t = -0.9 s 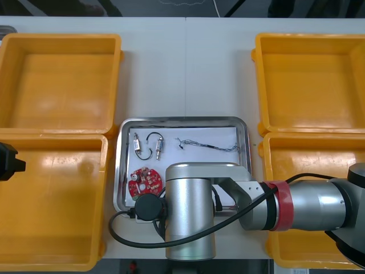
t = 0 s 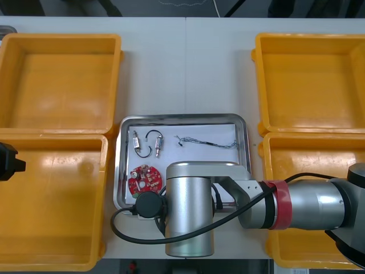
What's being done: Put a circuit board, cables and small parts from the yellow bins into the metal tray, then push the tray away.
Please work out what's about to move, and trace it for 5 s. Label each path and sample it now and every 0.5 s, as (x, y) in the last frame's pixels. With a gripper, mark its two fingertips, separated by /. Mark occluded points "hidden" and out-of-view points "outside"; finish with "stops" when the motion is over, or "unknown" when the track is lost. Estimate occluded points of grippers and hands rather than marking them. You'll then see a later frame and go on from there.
metal tray: (182, 162) (181, 150) (180, 138) (181, 119) (180, 103) (179, 92) (178, 82) (179, 71) (184, 62) (187, 56) (188, 55)
right gripper: (186, 201)/(186, 207) (183, 189)/(183, 195) (181, 176)/(181, 182) (175, 154)/(175, 160) (173, 137)/(173, 142) (175, 126)/(174, 131) (177, 114)/(176, 120) (180, 103)/(179, 109) (186, 93)/(185, 99) (190, 87)/(188, 92) (193, 91)/(192, 97)

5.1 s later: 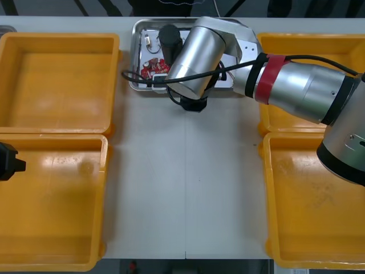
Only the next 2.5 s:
right gripper: (193, 92)/(192, 98) (198, 107)/(197, 113) (218, 114)/(219, 119) (271, 130)/(272, 136) (326, 150)/(327, 157) (342, 165)/(342, 171)

